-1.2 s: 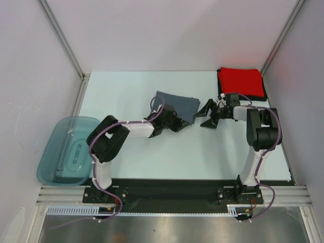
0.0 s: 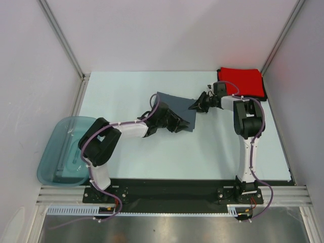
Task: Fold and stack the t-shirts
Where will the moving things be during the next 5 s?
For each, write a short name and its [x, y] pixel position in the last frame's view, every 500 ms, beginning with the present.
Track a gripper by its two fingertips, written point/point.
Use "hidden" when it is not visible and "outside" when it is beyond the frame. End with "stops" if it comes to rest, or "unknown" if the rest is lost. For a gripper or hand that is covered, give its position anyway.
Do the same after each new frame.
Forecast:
folded gray-blue t-shirt: [175, 111] [190, 110] [214, 103] [224, 97] [229, 90] [232, 83] [234, 82] [235, 81] [238, 81] [241, 82] [243, 82]
robot's left gripper: [188, 126]/[189, 124] [166, 120]/[170, 119] [151, 125]/[155, 125] [149, 130]/[152, 130] [148, 130]/[151, 130] [148, 131]/[151, 131] [147, 132]/[150, 131] [147, 132]/[150, 132] [148, 132]/[151, 132] [148, 132]/[151, 131] [143, 128]/[146, 128]
robot's right gripper: [190, 109]/[190, 109] [202, 107]/[203, 107] [223, 88]/[224, 88] [235, 84]/[236, 84] [238, 68]/[239, 67] [238, 61]/[239, 60] [243, 60]/[243, 59] [245, 59]/[246, 59] [251, 60]/[252, 60] [256, 65]/[256, 65] [254, 64]/[267, 65]

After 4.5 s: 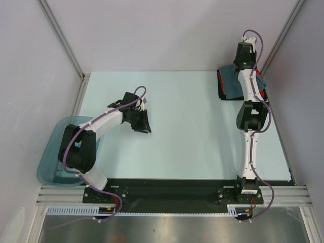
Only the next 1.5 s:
robot's left gripper: [148, 132]/[151, 131] [143, 128]/[146, 128] [142, 136]/[146, 134] [145, 152]/[148, 150]
robot's right gripper: [256, 65]/[256, 65] [254, 64]/[267, 65] [198, 62]/[215, 62] [171, 130]/[183, 135]

